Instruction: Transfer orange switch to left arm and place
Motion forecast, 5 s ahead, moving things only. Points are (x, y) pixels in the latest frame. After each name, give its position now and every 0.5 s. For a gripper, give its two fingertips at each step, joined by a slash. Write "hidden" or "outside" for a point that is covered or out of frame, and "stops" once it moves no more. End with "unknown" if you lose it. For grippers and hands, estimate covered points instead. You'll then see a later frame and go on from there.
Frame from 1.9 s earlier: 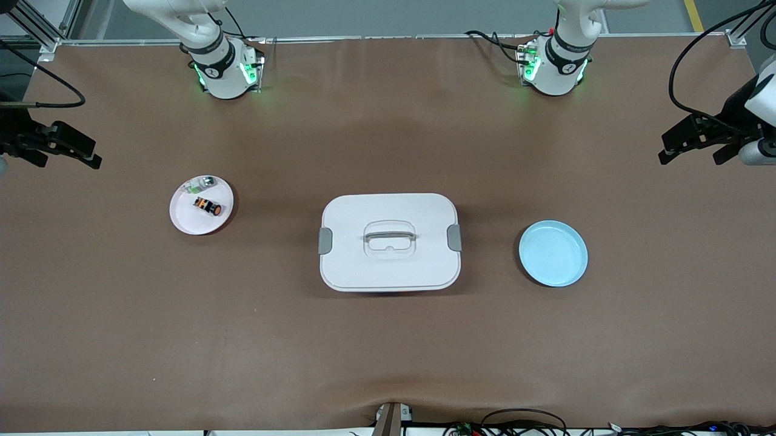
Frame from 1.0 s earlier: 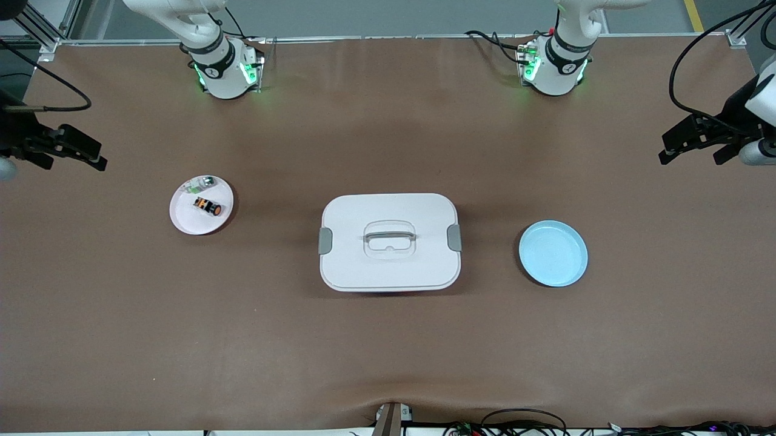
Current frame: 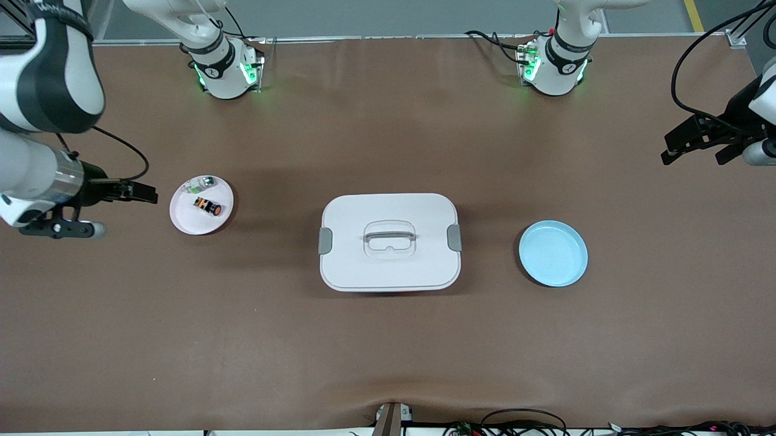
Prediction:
orange and black switch: (209, 206) (209, 206) (209, 206) (209, 206) (209, 206) (209, 206) (209, 206) (209, 206) (209, 206) (219, 203) (238, 196)
robot's right gripper: (114, 197)/(154, 199) (138, 202)/(174, 204) (144, 195)/(175, 205) (162, 198)/(189, 209) (173, 199)/(200, 210) (182, 202)/(208, 212) (191, 203)/(216, 212) (194, 202)/(219, 212) (198, 204)/(217, 211) (199, 204)/(218, 211) (225, 191)/(244, 202)

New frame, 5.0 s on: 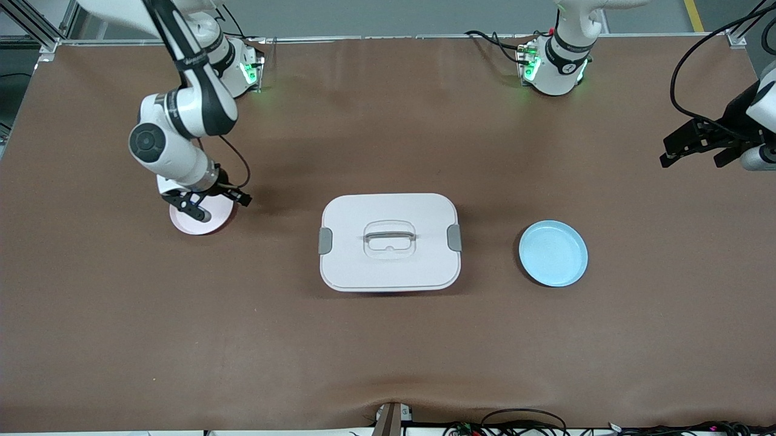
orange and black switch: (239, 196) (299, 185) (346, 176) (382, 184) (411, 176) (441, 169) (468, 163) (470, 166) stops
robot's left gripper: (664, 163)/(713, 163) (661, 160)/(709, 162) (631, 148)/(668, 158) (592, 149)/(623, 165) (528, 171)/(554, 187) (490, 181)/(514, 193) (478, 173)/(502, 185) (472, 165)/(497, 178) (469, 159)/(494, 172) (463, 155)/(489, 168) (462, 154)/(488, 167)
robot's right gripper: (226, 190)/(245, 201) (289, 177)/(305, 193) (343, 165)/(356, 186) (385, 171)/(393, 196) (427, 168)/(432, 196) (458, 155)/(461, 185) (474, 147)/(476, 178) (476, 153)/(476, 184) stops

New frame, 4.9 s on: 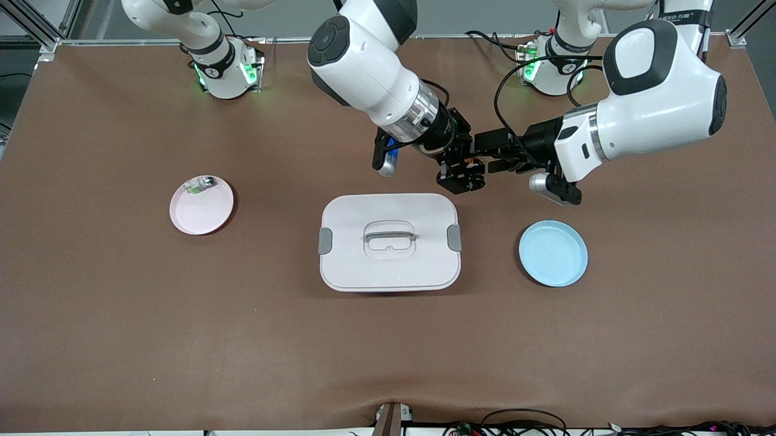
orange and black switch: (470, 171) (471, 171) (473, 173) (477, 177) (494, 175) (520, 171) (548, 167) (588, 179) (615, 205) (616, 222) (608, 233)
robot's left gripper: (462, 154)/(488, 167) (462, 157)/(479, 166) (463, 158)/(475, 164) (464, 159)/(475, 165) (468, 160)/(479, 165) (492, 156)/(504, 163) (533, 149)/(547, 155) (575, 162)/(590, 164) (598, 196)/(611, 190) (602, 226)/(610, 215) (599, 240)/(604, 226)
robot's right gripper: (478, 157)/(477, 188) (478, 157)/(478, 188) (479, 157)/(478, 188) (477, 151)/(476, 192) (441, 168)/(447, 208) (359, 189)/(383, 222) (281, 197)/(320, 215) (196, 197)/(242, 205) (108, 193)/(158, 193) (52, 173)/(102, 177) (39, 170)/(87, 176)

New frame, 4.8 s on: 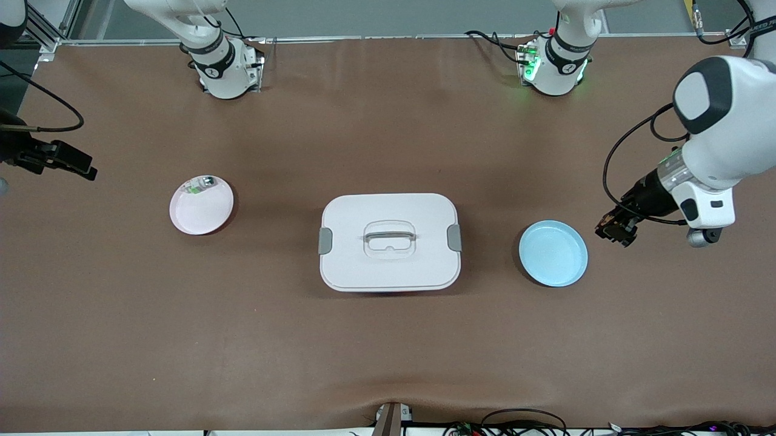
orange and black switch: (614, 230) (599, 237) (584, 243) (574, 245) (568, 245) (564, 247) stops
robot's left gripper: (600, 234)/(606, 221) (588, 247)/(592, 232) (575, 249)/(578, 234) (566, 251)/(568, 236) (561, 250)/(563, 236) (557, 254)/(559, 241) (553, 253)/(555, 240) (553, 253)/(554, 240) (555, 263)/(558, 237) (562, 272)/(566, 242) (567, 284)/(576, 254)
robot's right gripper: (44, 169)/(92, 175) (32, 168)/(76, 175) (32, 172)/(77, 179) (53, 173)/(102, 176) (49, 156)/(99, 162) (35, 152)/(84, 162) (28, 147)/(79, 157) (24, 133)/(76, 144) (13, 133)/(68, 139) (2, 139)/(59, 144) (12, 147)/(67, 152)

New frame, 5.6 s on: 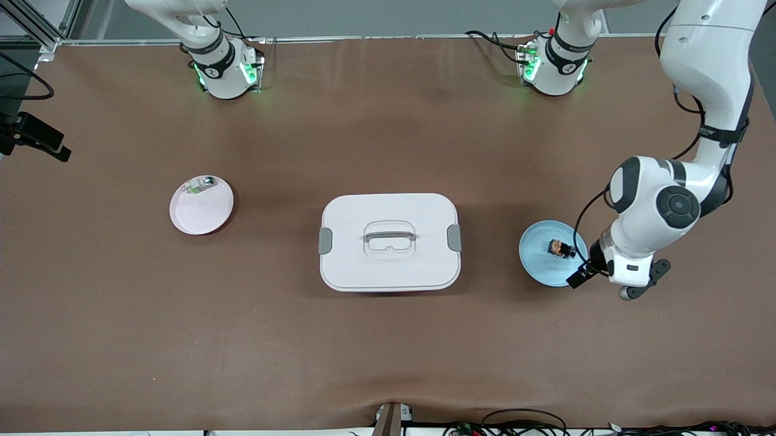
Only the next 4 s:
robot's left gripper: (571, 283)/(595, 263) (579, 271)/(610, 259) (599, 247)/(636, 239) (617, 236)/(657, 229) (635, 222)/(680, 218) (651, 204)/(700, 200) (650, 198)/(700, 195) (652, 191)/(702, 187) (660, 181)/(710, 177)
robot's right gripper: (14, 151)/(67, 157) (28, 159)/(78, 163) (26, 161)/(78, 163) stops

